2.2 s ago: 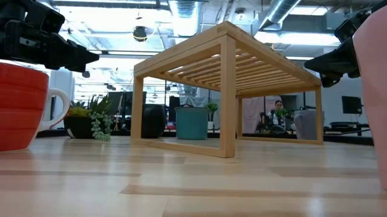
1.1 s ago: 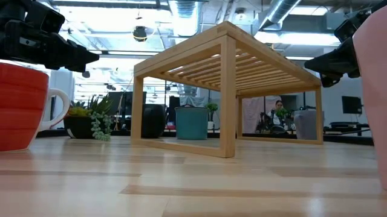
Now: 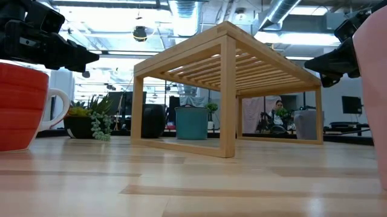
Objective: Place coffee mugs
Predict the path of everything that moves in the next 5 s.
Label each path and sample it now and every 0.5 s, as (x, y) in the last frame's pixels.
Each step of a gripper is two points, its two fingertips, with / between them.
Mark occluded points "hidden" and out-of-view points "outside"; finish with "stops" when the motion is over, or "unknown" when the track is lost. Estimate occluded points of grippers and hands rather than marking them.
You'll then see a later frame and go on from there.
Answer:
robot's right gripper: (306, 66)/(305, 67) (306, 66)/(305, 67) (306, 66)/(305, 67) (306, 66)/(305, 67) (306, 66)/(305, 67) (306, 66)/(305, 67) (306, 66)/(305, 67) (306, 66)/(305, 67) (306, 63)/(305, 64) (296, 4)/(297, 5) (310, 68)/(321, 67)

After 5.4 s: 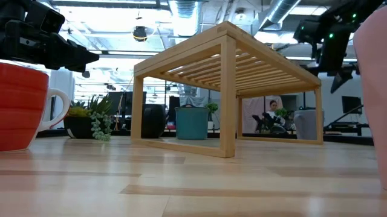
gray mug: (309, 125) (309, 125) (308, 125) (307, 123) (305, 115) (293, 72) (267, 42) hidden hidden hidden hidden
robot's right gripper: (315, 90)/(331, 90) (316, 106)/(332, 107) (310, 114)/(325, 115) (313, 116)/(326, 117) (318, 108)/(320, 108) (306, 67)/(308, 68) (266, 33)/(268, 34) (252, 52)/(253, 53) (252, 59)/(254, 60) (252, 59)/(255, 60) (249, 58)/(253, 59)

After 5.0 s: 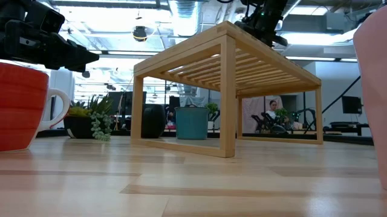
robot's right gripper: (249, 58)/(253, 59) (244, 49)/(254, 53) (271, 33)/(280, 36) (291, 20)/(296, 30) outside/(283, 8) outside/(282, 5) outside outside outside/(386, 50) outside outside/(376, 85)

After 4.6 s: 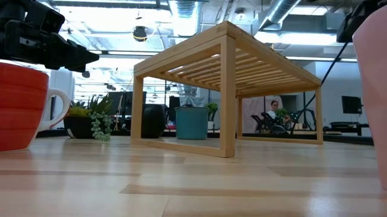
pink mug: (376, 96) (374, 96) (366, 8) (306, 8) (272, 17) (277, 34) (279, 42) (281, 50) (281, 54) stops
robot's right gripper: outside/(386, 86) outside/(379, 82) outside outside (285, 12)/(286, 12) (290, 32)/(291, 33) (295, 43)/(297, 43) (291, 44)/(292, 44) (289, 49)/(291, 50) (289, 49)/(291, 50) (285, 49)/(293, 51)

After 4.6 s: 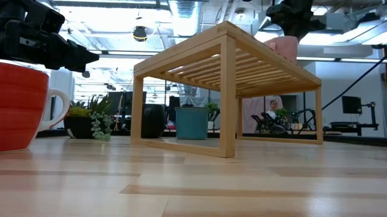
red mug with white handle: (23, 107) (23, 107) (23, 107) (23, 107) (23, 107) (23, 107) (23, 107) (23, 107) (23, 107) (23, 107) (35, 97)
robot's left gripper: (97, 57)/(97, 57) (97, 57)/(97, 57) (97, 57)/(97, 57) (97, 57)/(97, 57) (97, 57)/(97, 57) (97, 57)/(97, 57) (95, 23)/(95, 23) (106, 4)/outside (61, 65)/(41, 53) (37, 92)/(10, 85) (23, 113)/outside
robot's right gripper: (288, 49)/(291, 50) (285, 48)/(294, 51) (274, 23)/(283, 28) outside outside outside stops

